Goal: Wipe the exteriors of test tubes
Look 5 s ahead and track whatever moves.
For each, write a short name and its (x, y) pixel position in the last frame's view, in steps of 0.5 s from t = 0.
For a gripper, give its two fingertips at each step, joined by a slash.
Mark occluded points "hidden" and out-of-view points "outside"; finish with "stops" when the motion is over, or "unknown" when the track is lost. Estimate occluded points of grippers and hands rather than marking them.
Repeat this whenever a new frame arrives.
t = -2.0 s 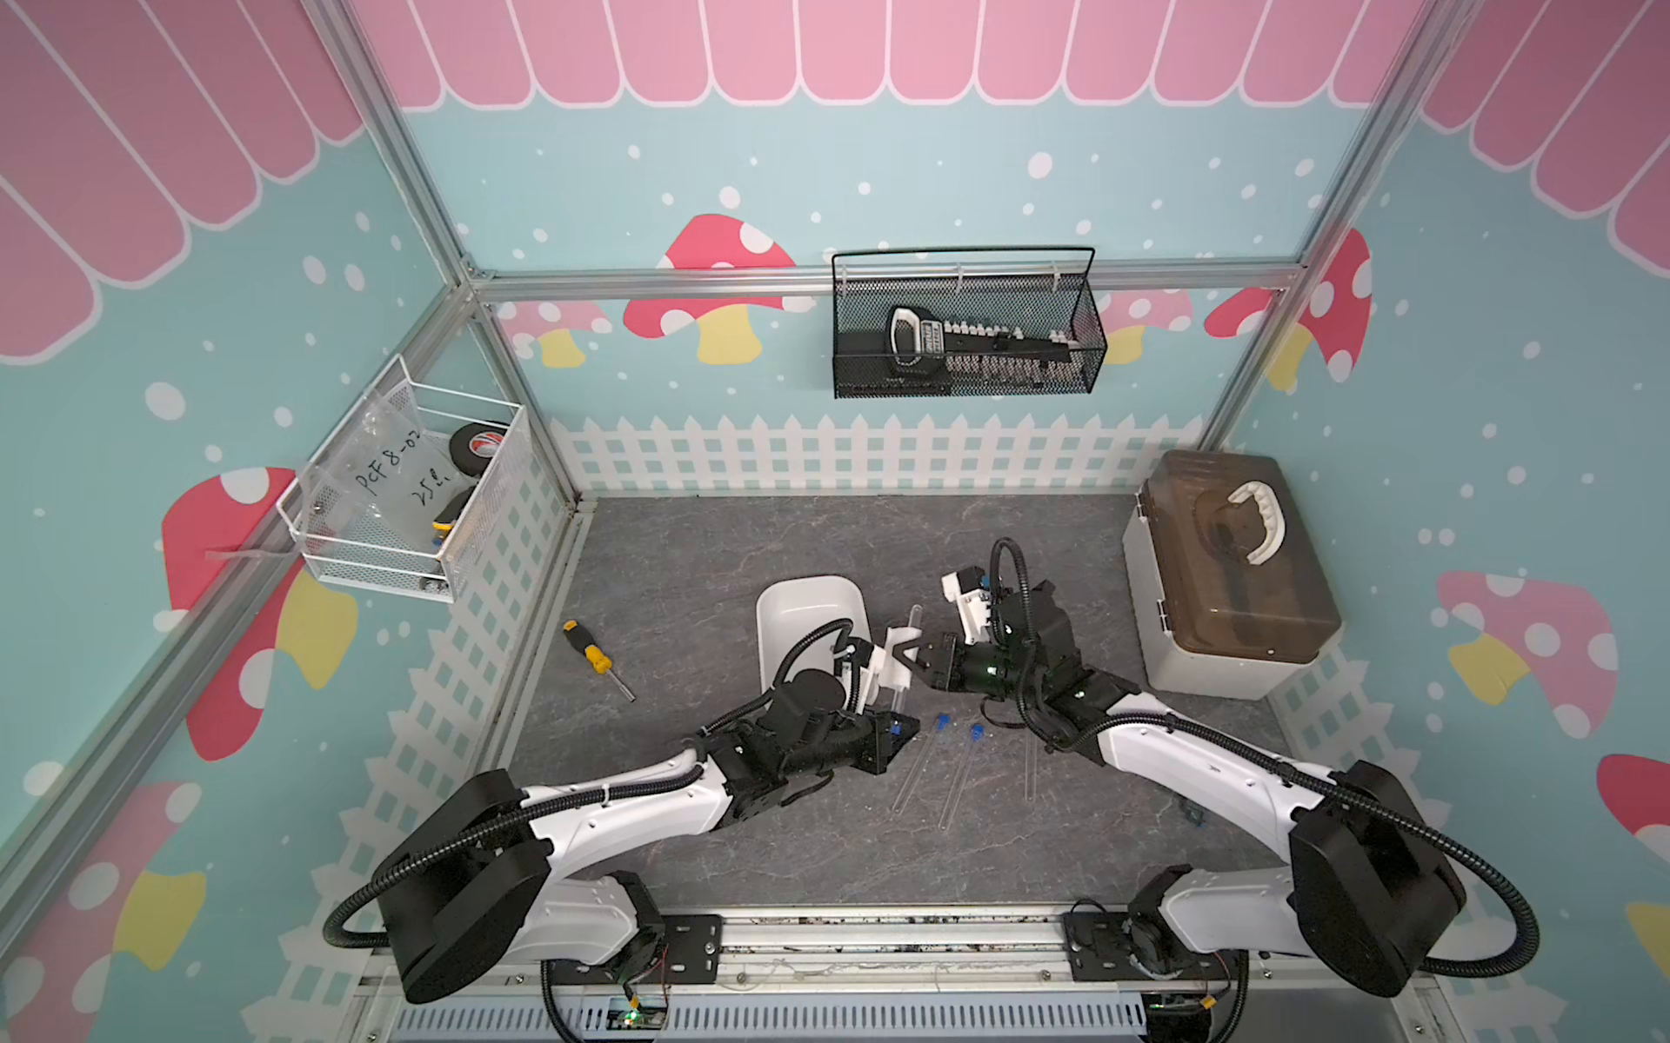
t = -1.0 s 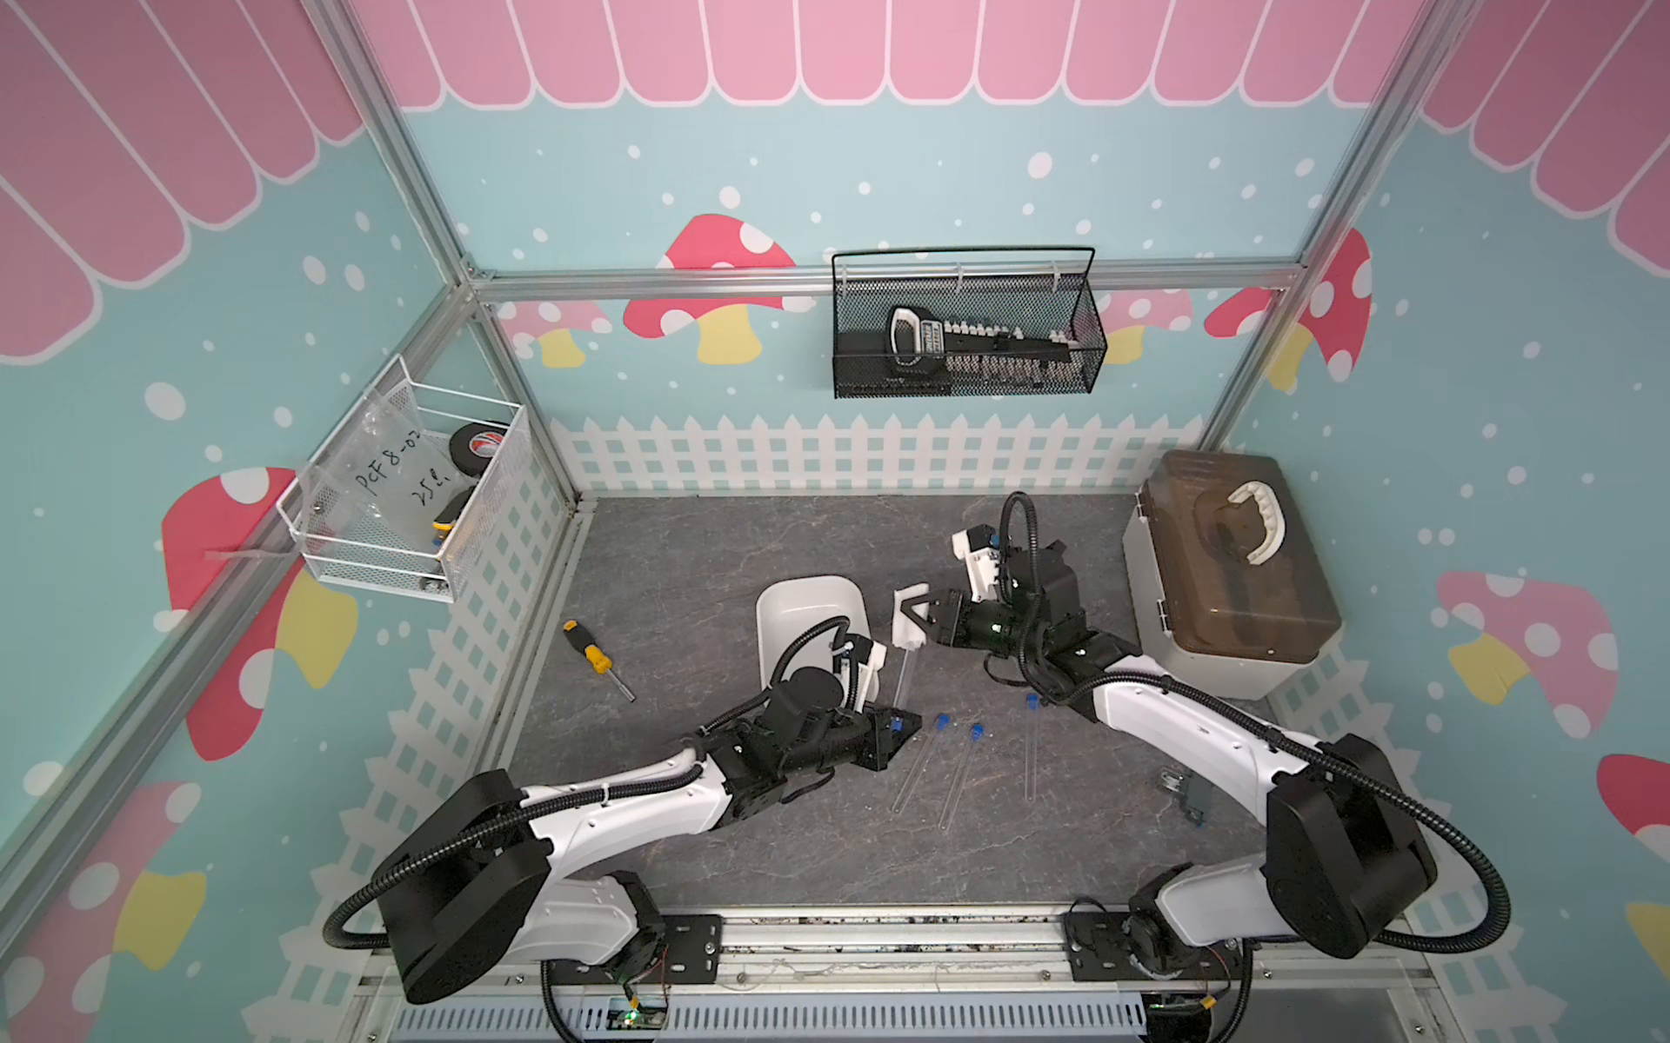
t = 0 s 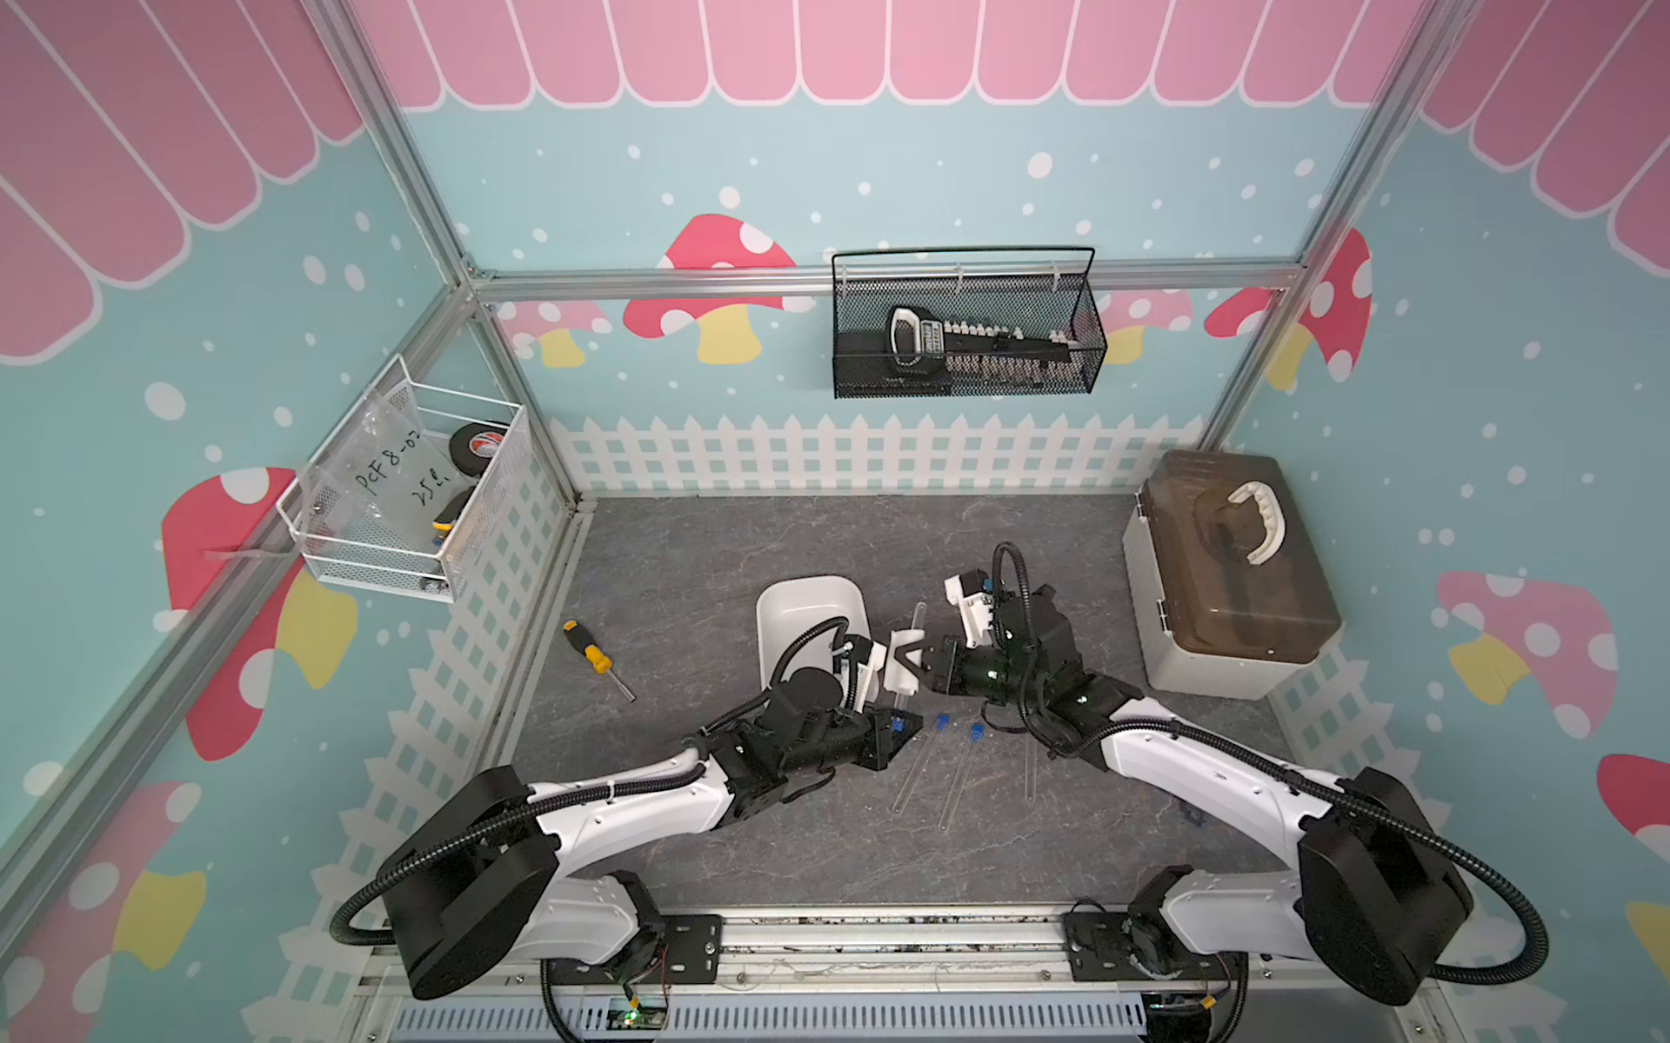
white wipe: (903, 662) (911, 626) (905, 663) (911, 639) (911, 636) (907, 642) (905, 635) (901, 652) (901, 644) (903, 625) (894, 666)
robot's right gripper: (897, 651)/(906, 653) (905, 617)/(913, 619) (897, 663)/(905, 664) (903, 629)/(912, 631) (901, 626)/(909, 627) (892, 665)/(901, 666) (894, 613)/(902, 614) (889, 662)/(897, 664) (892, 605)/(900, 606) (893, 616)/(902, 617) (884, 662)/(891, 663)

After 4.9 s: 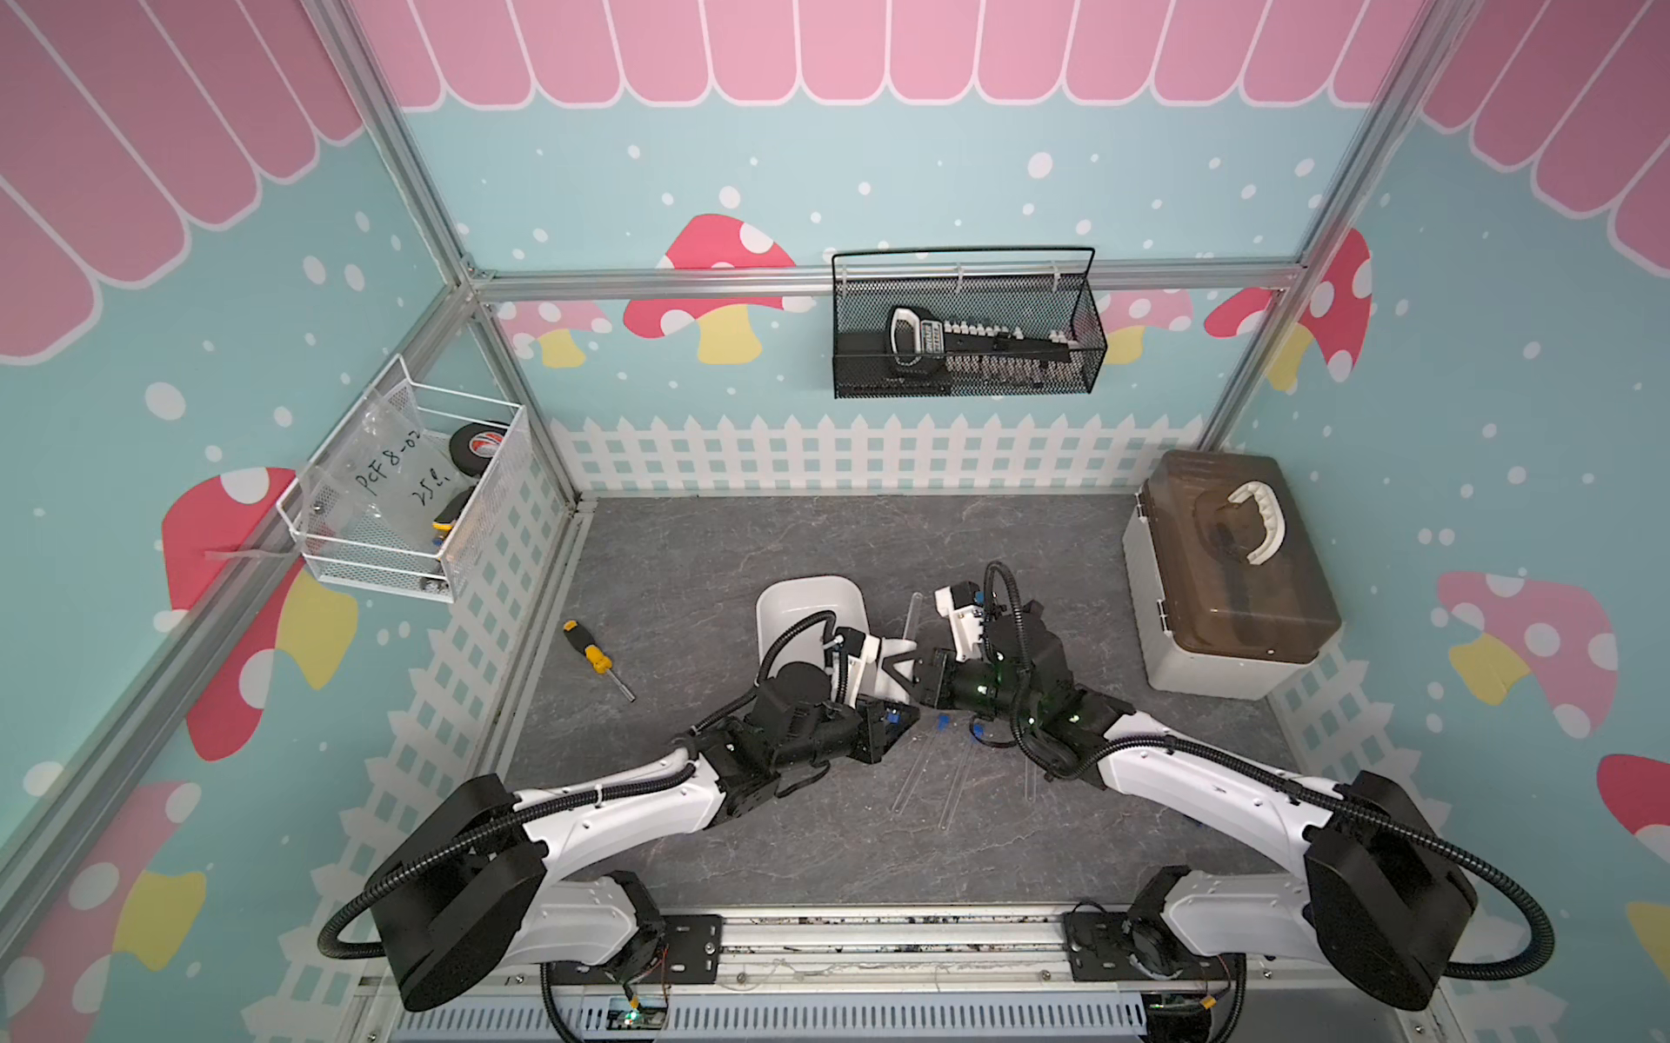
clear blue-capped test tube: (903, 654) (908, 641) (907, 660) (905, 686) (906, 689) (908, 683) (913, 686) (908, 681) (901, 676) stops
white wipe: (892, 670) (898, 654) (899, 676) (897, 702) (898, 708) (905, 720) (903, 691) (900, 683) (899, 686) (897, 682) (895, 671)
robot's left gripper: (911, 712)/(916, 713) (886, 701)/(909, 705) (829, 649)/(852, 649) (888, 635)/(903, 635) (922, 637)/(925, 638) (922, 622)/(925, 622) (929, 630)/(931, 630) (917, 623)/(920, 623) (915, 622)/(918, 622) (901, 608)/(904, 607) (906, 613)/(908, 613)
robot's right gripper: (885, 662)/(893, 663) (888, 647)/(895, 648) (888, 676)/(894, 676) (886, 697)/(891, 695) (886, 701)/(891, 699) (894, 714)/(901, 712) (878, 677)/(885, 676) (881, 672)/(887, 670) (882, 690)/(888, 688) (873, 672)/(878, 670) (873, 649)/(879, 647)

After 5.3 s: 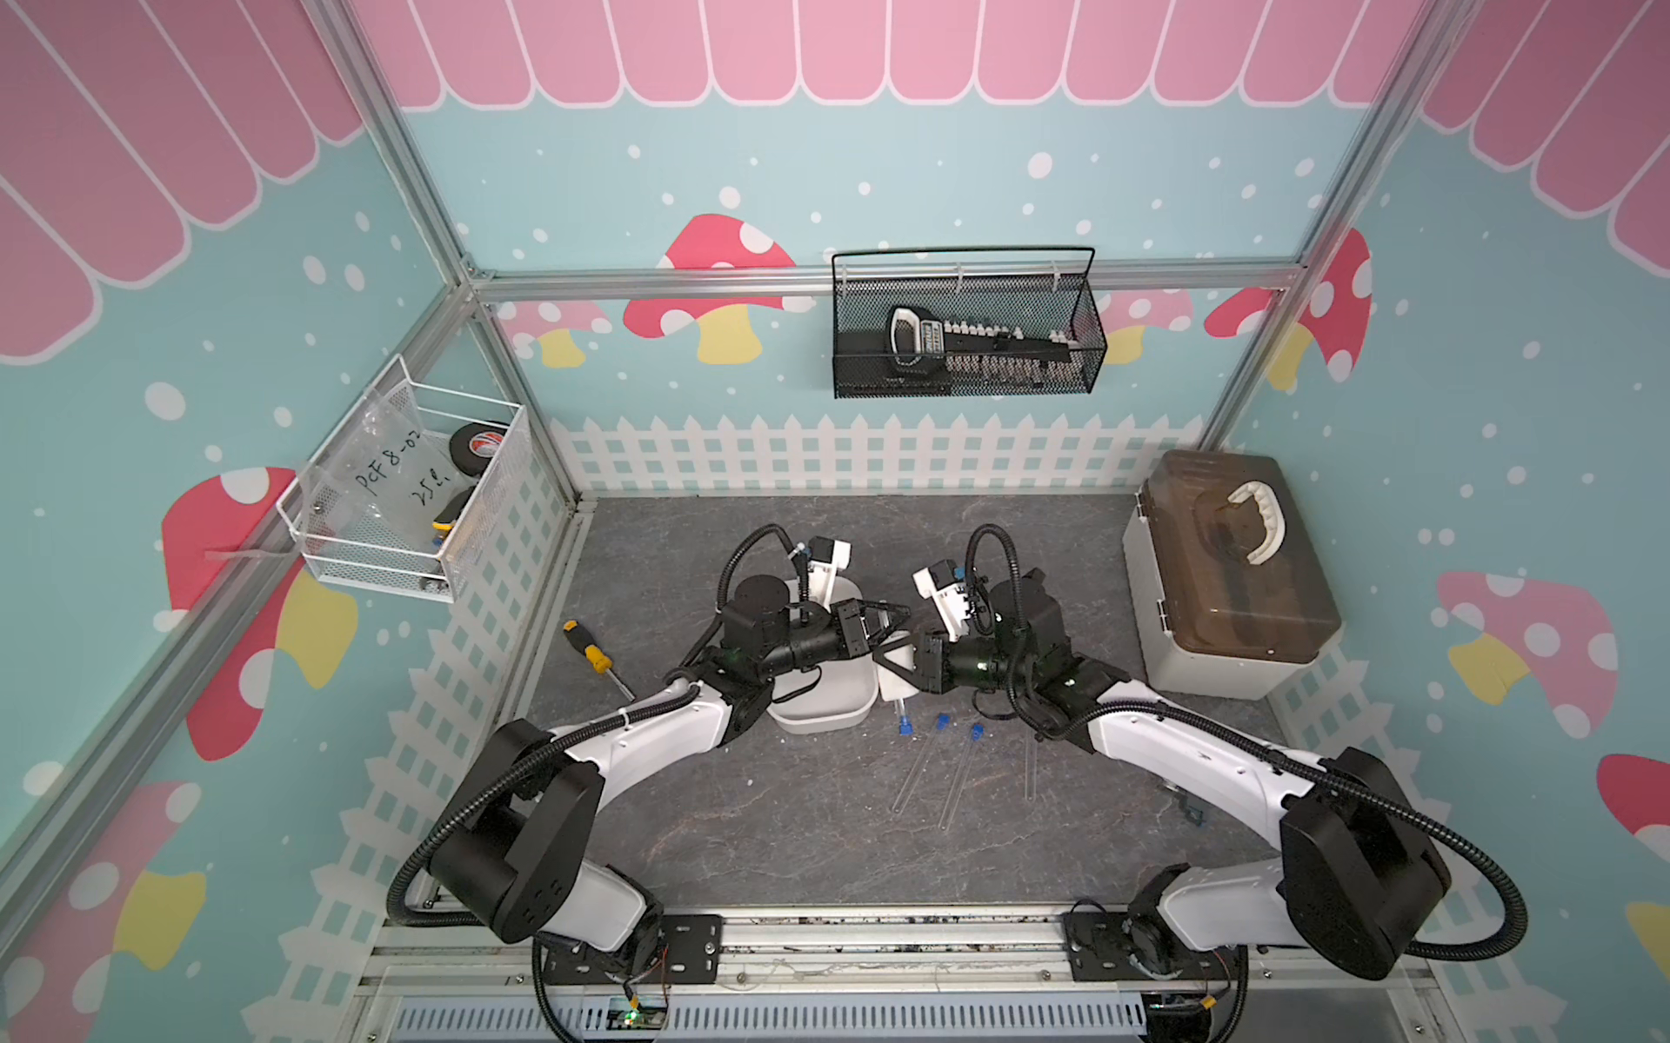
white wipe: (895, 668) (899, 707) (892, 670) (894, 690) (893, 705) (889, 672) (886, 659) (884, 657) (882, 655) (891, 696) (902, 738)
robot's right gripper: (873, 655)/(879, 653) (879, 701)/(885, 699) (865, 653)/(871, 652) (868, 666)/(874, 664) (876, 702)/(882, 700) (865, 646)/(871, 644) (871, 685)/(877, 684) (863, 678)/(869, 676) (859, 639)/(864, 637) (868, 711)/(874, 709) (880, 725)/(886, 723)

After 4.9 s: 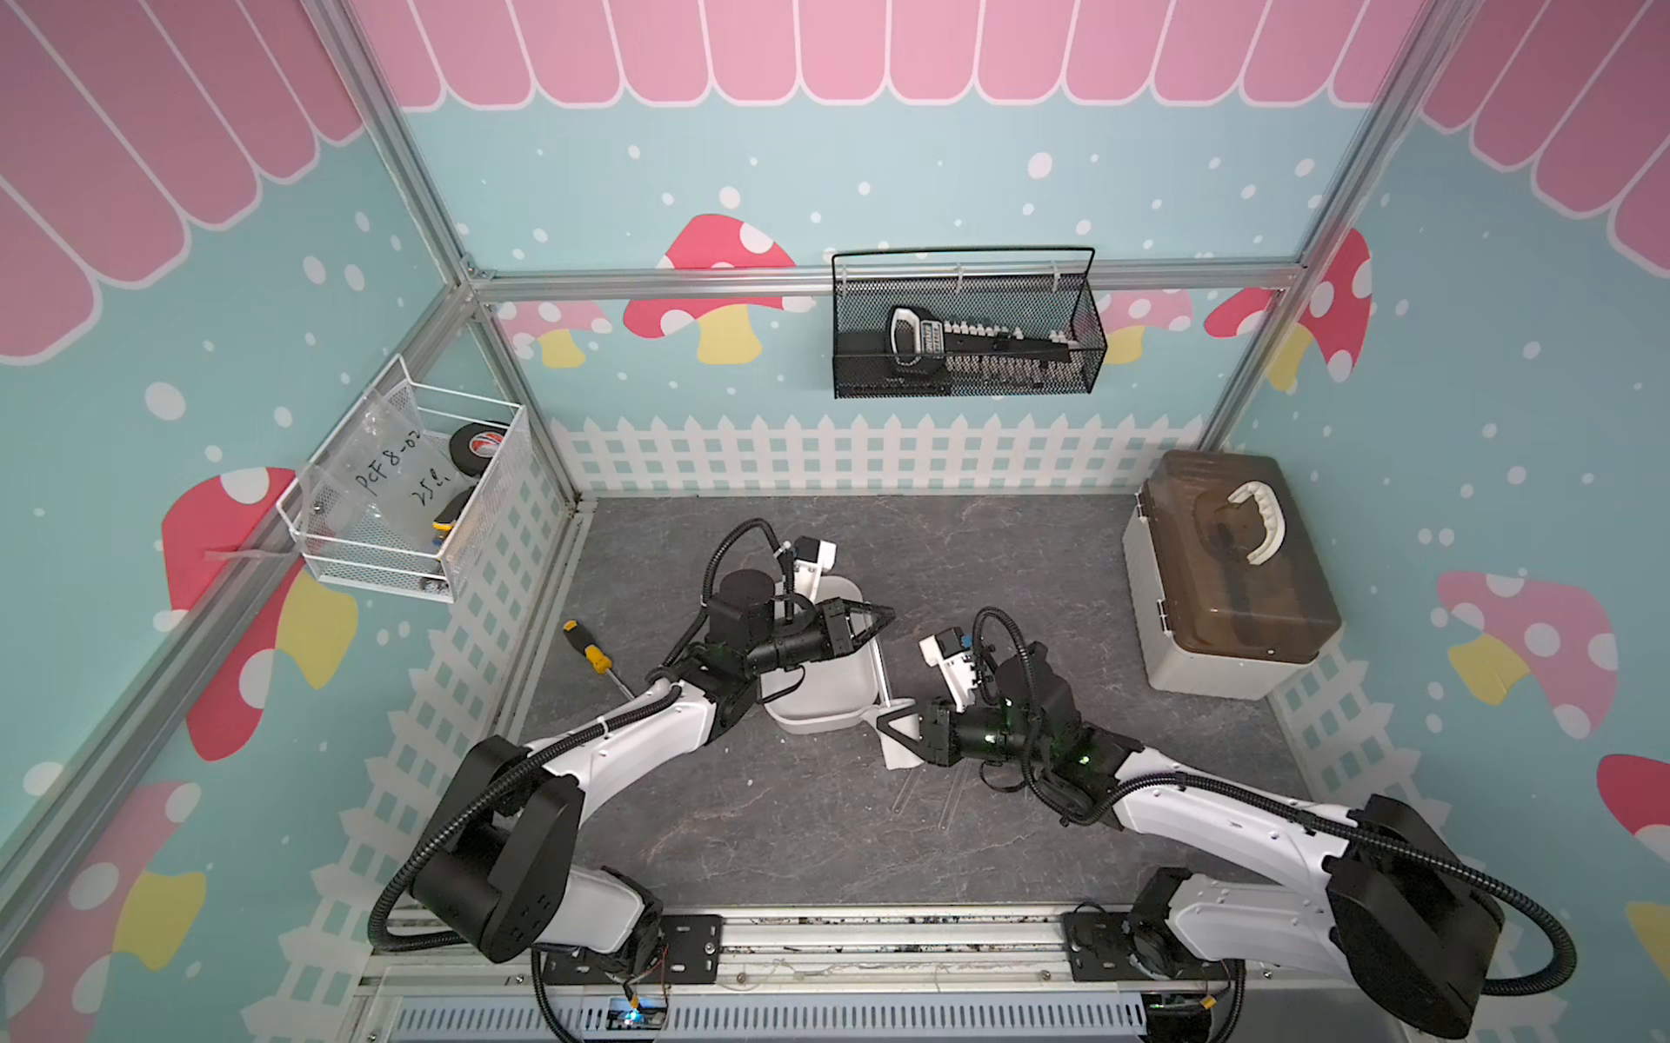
clear blue-capped test tube: (882, 668) (861, 647) (835, 654) (833, 653) (826, 663) (815, 678) stops
white wipe: (900, 735) (911, 759) (921, 759) (925, 757) (928, 756) (932, 743) (939, 711) (947, 678) (978, 674) (1007, 696) (1010, 706)
robot's left gripper: (888, 614)/(890, 613) (861, 592)/(864, 591) (837, 594)/(841, 594) (837, 600)/(842, 599) (837, 605)/(847, 602) (833, 604)/(845, 601) (827, 587)/(840, 584) (827, 639)/(842, 639) (879, 788)/(896, 798) (901, 807)/(918, 818) (895, 792)/(910, 800)
robot's right gripper: (878, 723)/(884, 721) (893, 749)/(899, 748) (905, 748)/(911, 747) (907, 747)/(913, 746) (910, 745)/(916, 743) (913, 745)/(919, 744) (917, 718)/(925, 718) (931, 641)/(939, 643) (967, 658)/(975, 659) (996, 681)/(1005, 684) (999, 689)/(1007, 691)

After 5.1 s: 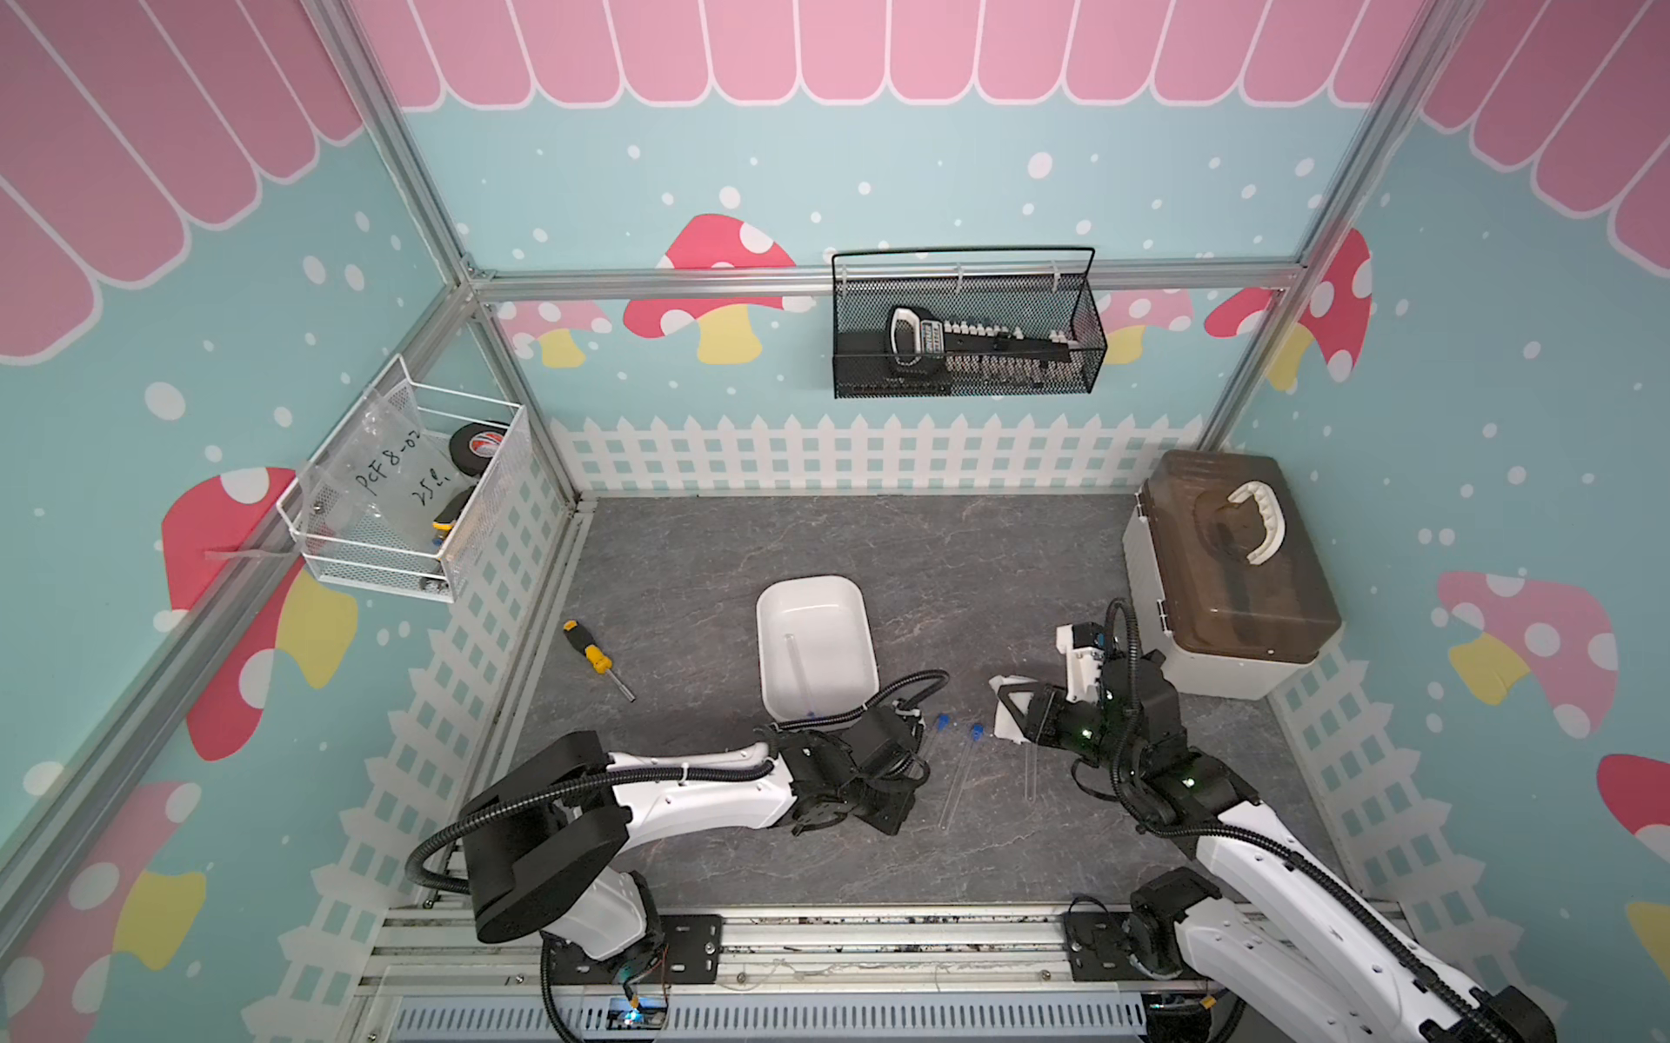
clear blue-capped test tube: (924, 761) (924, 761) hidden hidden (903, 657) (904, 664) (905, 670) (913, 660) (921, 665) (911, 654) (913, 641)
white wipe: (1010, 707) (1012, 712) (1014, 713) (1009, 711) (994, 704) (981, 717) (968, 730) stops
robot's left gripper: (898, 796)/(912, 804) (903, 802)/(916, 810) (909, 806)/(914, 810) (893, 770)/(898, 773) (886, 716)/(892, 718) (884, 717)/(889, 719) (887, 725)/(893, 727) (895, 715)/(902, 717) (903, 715)/(912, 719) (893, 715)/(915, 731) (930, 715)/(935, 729)
robot's right gripper: (1000, 690)/(1008, 692) (1002, 693)/(1010, 695) (1003, 695)/(1011, 697) (1004, 687)/(1012, 688) (983, 688)/(991, 689) (956, 680)/(987, 686) (953, 616)/(973, 620) (909, 636)/(927, 640) (909, 638)/(914, 640) (891, 636)/(894, 635) (892, 626)/(889, 623)

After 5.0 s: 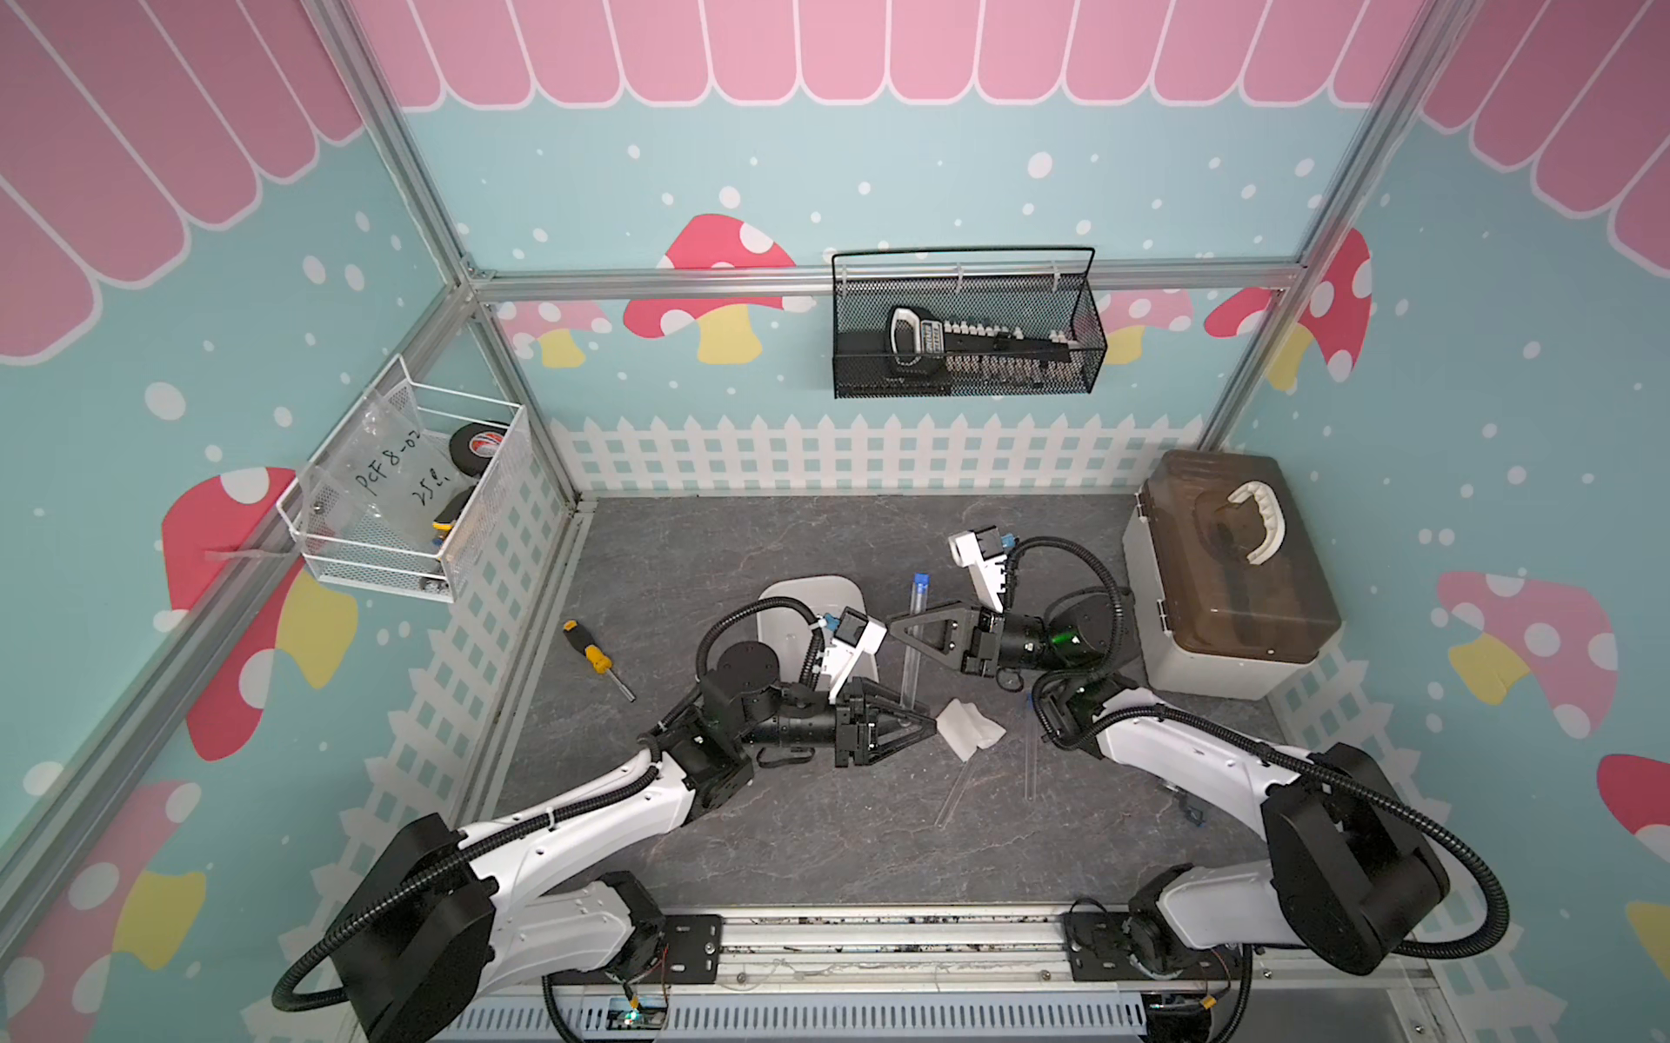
clear blue-capped test tube: (913, 641) (916, 641) (892, 637) (892, 645) (901, 651) (905, 660) (905, 662) (887, 652) (879, 662) stops
robot's left gripper: (930, 715)/(935, 729) (928, 712)/(929, 715) (890, 700)/(894, 702) (891, 706)/(896, 709) (899, 710)/(904, 713) (892, 707)/(908, 718) (906, 724)/(910, 727) (889, 711)/(894, 714) (880, 721)/(885, 724) stops
robot's right gripper: (892, 626)/(889, 623) (896, 627)/(891, 624) (903, 625)/(904, 614) (906, 628)/(923, 624) (892, 634)/(906, 632) (886, 639)/(889, 637) (889, 642)/(891, 640) (908, 656)/(928, 647) (961, 731)/(992, 727) (960, 723)/(980, 718) (966, 726)/(967, 726)

